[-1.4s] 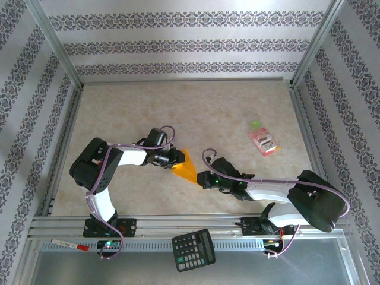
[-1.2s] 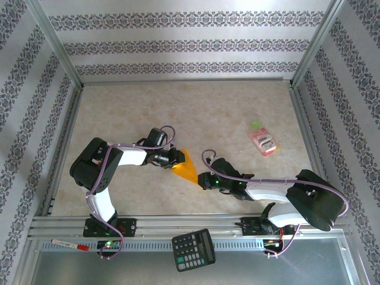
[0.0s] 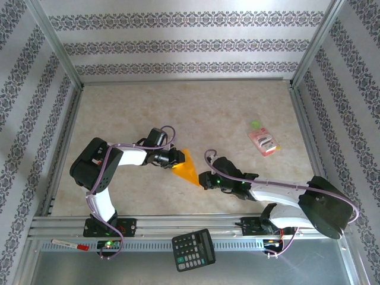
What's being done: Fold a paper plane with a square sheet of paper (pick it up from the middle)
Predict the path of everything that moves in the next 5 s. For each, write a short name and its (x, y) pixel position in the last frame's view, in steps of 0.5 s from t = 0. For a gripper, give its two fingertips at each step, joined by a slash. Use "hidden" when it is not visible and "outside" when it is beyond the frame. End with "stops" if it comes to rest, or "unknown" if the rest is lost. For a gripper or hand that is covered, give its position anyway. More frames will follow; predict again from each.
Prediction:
robot's right gripper: (199, 178)/(201, 178) (195, 180)/(195, 180) (195, 184)/(195, 184) (196, 186)/(196, 186) (199, 185)/(199, 185) (192, 181)/(192, 181) (195, 185)/(195, 185) (190, 175)/(190, 175) (190, 179)/(190, 179) stops

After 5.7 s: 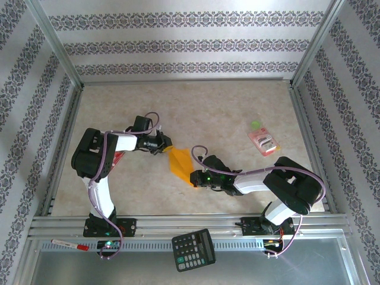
orange folded paper: (181, 166) (183, 168) (183, 169) (191, 162) (222, 132) (211, 152) (196, 159) (196, 162) (193, 159) stops
robot's left gripper: (171, 147)/(173, 145) (171, 149)/(174, 147) (174, 161)/(177, 159) (175, 159)/(178, 157) (167, 141)/(171, 139) (153, 142)/(157, 138) (152, 149)/(156, 145) (194, 169)/(195, 169) (190, 169)/(190, 169) stops
robot's right gripper: (191, 179)/(191, 179) (195, 177)/(198, 177) (193, 176)/(198, 176) (196, 175)/(196, 175) (233, 141)/(233, 141) (208, 167)/(208, 167) (185, 175)/(190, 173) (212, 163)/(217, 163) (212, 161)/(218, 161) (203, 159)/(210, 161) (199, 156)/(202, 157)

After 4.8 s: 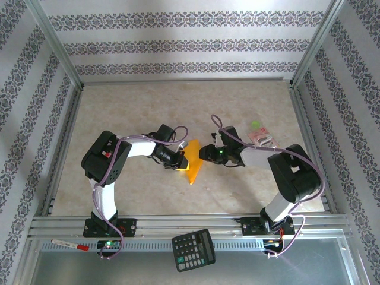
robot's left gripper: (188, 169)/(188, 169) (187, 169)/(189, 169) (190, 181)/(190, 181) (190, 188)/(190, 188) (189, 187)/(190, 187) (185, 178)/(191, 180) (183, 173)/(192, 182) (183, 173)/(191, 182) (185, 174)/(189, 179) (184, 174)/(188, 178) (187, 176)/(187, 176)
robot's right gripper: (199, 156)/(205, 158) (202, 158)/(202, 158) (204, 164)/(204, 164) (205, 164)/(205, 164) (204, 165)/(204, 165) (202, 165)/(202, 165) (201, 166)/(201, 166) (199, 165)/(199, 165) stops

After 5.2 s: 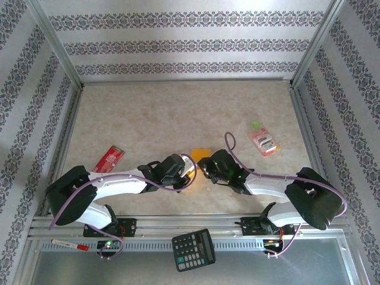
robot's left gripper: (188, 178)/(188, 178) (189, 179)/(190, 181) (185, 175)/(191, 181) (186, 176)/(189, 179) (190, 179)/(190, 179) (196, 183)/(196, 183) stops
robot's right gripper: (198, 164)/(200, 166) (200, 165)/(200, 165) (199, 165)/(199, 165) (199, 166)/(199, 166) (204, 159)/(205, 162) (213, 146)/(217, 149) (202, 155)/(207, 156) (210, 154)/(217, 155) (211, 158)/(214, 159) (213, 158)/(213, 158) (214, 160)/(215, 160)

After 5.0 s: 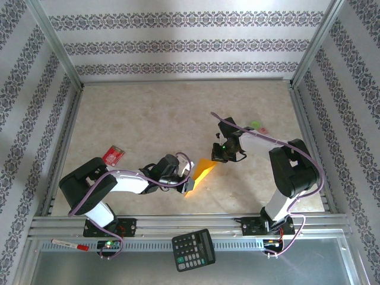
robot's left gripper: (195, 185)/(195, 185) (198, 187)/(198, 187) (199, 185)/(199, 185) (197, 182)/(197, 182) (196, 181)/(196, 181) (196, 180)/(196, 180) (195, 180)/(195, 180) (195, 180)/(195, 180) (188, 182)/(190, 180) (196, 179)/(196, 179) (193, 182)/(193, 182)
robot's right gripper: (214, 160)/(215, 160) (217, 150)/(221, 151) (214, 154)/(218, 155) (209, 158)/(213, 158) (201, 164)/(203, 164) (199, 168)/(201, 168) stops

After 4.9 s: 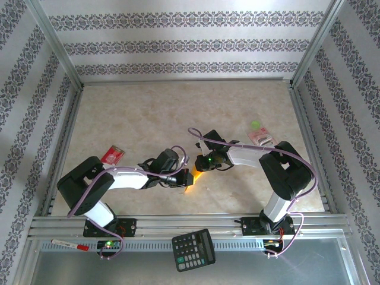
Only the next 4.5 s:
robot's left gripper: (194, 182)/(194, 182) (192, 182)/(193, 182) (192, 183)/(192, 183) (190, 185)/(190, 185) (188, 185)/(189, 185) (194, 186)/(195, 186) (189, 187)/(190, 187) (188, 186)/(189, 186) (186, 184)/(187, 184) (182, 182)/(183, 181)

